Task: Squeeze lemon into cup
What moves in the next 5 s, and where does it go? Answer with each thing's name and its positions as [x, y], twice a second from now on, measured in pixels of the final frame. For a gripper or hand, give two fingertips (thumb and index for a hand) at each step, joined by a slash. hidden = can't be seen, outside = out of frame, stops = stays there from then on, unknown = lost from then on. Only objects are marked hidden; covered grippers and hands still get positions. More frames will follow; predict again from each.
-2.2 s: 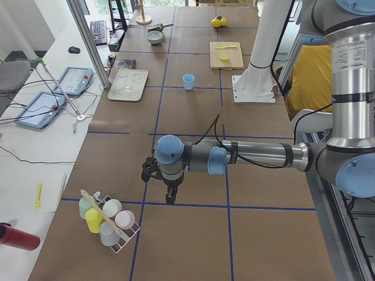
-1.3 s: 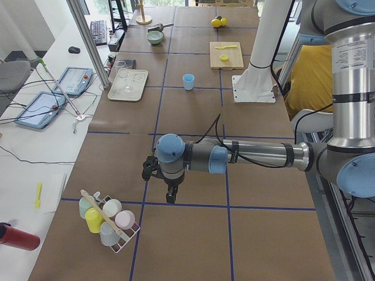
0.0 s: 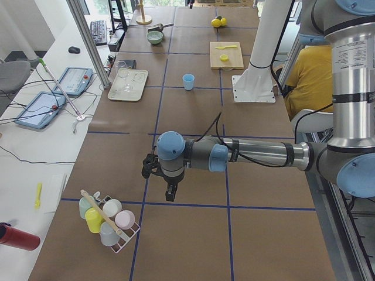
robot's right gripper: [192, 10]/[189, 6] [197, 28]/[195, 23] [209, 46]/[208, 40] [220, 57]/[218, 51] [223, 62]/[221, 55] [223, 62]/[221, 55] [223, 62]/[222, 55] [223, 62]/[222, 56] [223, 62]/[222, 57] [222, 58]/[222, 55] [219, 57]/[219, 54]

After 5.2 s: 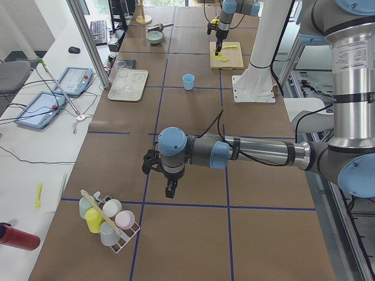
yellow lemon slice: [218, 56] [202, 63] [191, 70] [190, 74] [190, 77] hidden hidden hidden hidden hidden hidden
hand on the left: outside outside [59, 8]/[62, 11] [68, 29]/[72, 32] [75, 45]/[80, 48] [75, 45]/[80, 48] [75, 45]/[80, 48] [80, 40]/[85, 43] [92, 28]/[98, 30] [96, 23]/[102, 25] [96, 23]/[103, 25]
hand on the right: outside outside [85, 11]/[89, 15] [91, 16]/[97, 16] [96, 20]/[103, 18] stops
robot's left gripper: [172, 194]/[178, 174] [172, 194]/[178, 174] [173, 195]/[178, 175] [173, 195]/[178, 175] [173, 195]/[178, 175] [171, 194]/[177, 174] [164, 186]/[171, 166] [146, 168]/[158, 151] [136, 147]/[149, 132] [148, 145]/[159, 130] [159, 149]/[164, 135]
robot's right gripper: [216, 56]/[216, 54] [199, 60]/[200, 58] [187, 71]/[187, 68] [186, 75]/[187, 72] [187, 77]/[189, 70] [185, 71]/[186, 63] [175, 47]/[174, 39] [176, 22]/[174, 15] [190, 7]/[189, 1] [196, 4]/outside [198, 4]/outside

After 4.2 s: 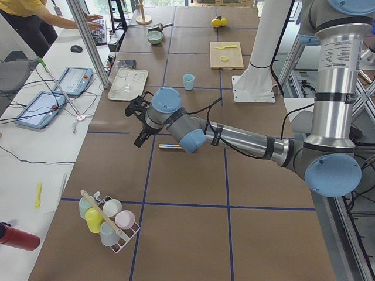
metal muddler with black tip: [178, 147] [178, 147] [178, 147] [178, 147] [178, 147] [178, 147] [178, 147] [177, 146] [177, 143] [175, 138] [166, 113]
hand on the left: [96, 23]/[102, 26] [96, 23]/[102, 25] [96, 23]/[103, 25] [90, 27]/[96, 30] [77, 37]/[82, 39] [77, 40]/[82, 43] [76, 43]/[81, 46] [76, 43]/[81, 46] [78, 38]/[81, 42] [79, 35]/[81, 39] [74, 42]/[79, 45]
robot's left gripper: [139, 144]/[151, 129] [151, 148]/[160, 133] [163, 149]/[166, 136] [170, 152]/[171, 140] [168, 152]/[170, 141] [164, 152]/[167, 142] [164, 151]/[166, 143] [165, 152]/[167, 144] [165, 150]/[166, 146] [164, 142]/[165, 138] [148, 104]/[150, 100]

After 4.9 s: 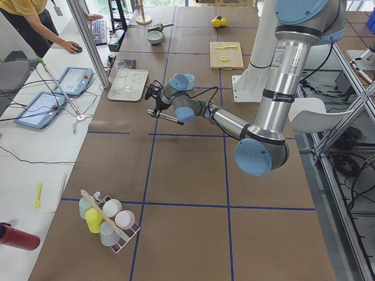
metal muddler with black tip: [165, 117] [169, 98] [172, 78] [176, 61] [180, 62] [183, 63] [184, 62] [184, 61] [179, 61] [171, 62] [170, 83]
hand on the left: [75, 44]/[80, 47] [70, 35]/[74, 38] [65, 26]/[68, 30] [61, 18]/[63, 23] outside outside outside outside outside outside outside
robot's left gripper: [152, 115]/[154, 111] [148, 72]/[150, 68] [157, 50]/[161, 47] [171, 51]/[175, 49] [177, 47]/[180, 45] [177, 53]/[181, 51] [180, 60]/[184, 58] [179, 57]/[183, 55] [173, 46]/[177, 44] [163, 51]/[167, 49] [157, 73]/[160, 72]

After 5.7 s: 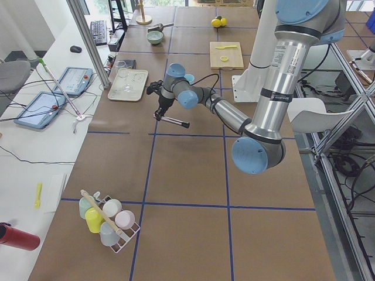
metal muddler with black tip: [172, 121] [175, 128] [178, 135] [180, 141] stops
hand on the left: outside outside outside outside outside outside outside [289, 83]/[285, 88] [287, 87]/[283, 92] [285, 91]/[282, 95] [285, 91]/[282, 95]
robot's left gripper: [158, 119]/[161, 117] [163, 138]/[164, 135] [166, 145]/[167, 142] [168, 145]/[169, 142] [168, 143]/[171, 134] [154, 152]/[164, 142] [161, 197]/[171, 178] [176, 214]/[182, 192] [175, 209]/[180, 188] stops

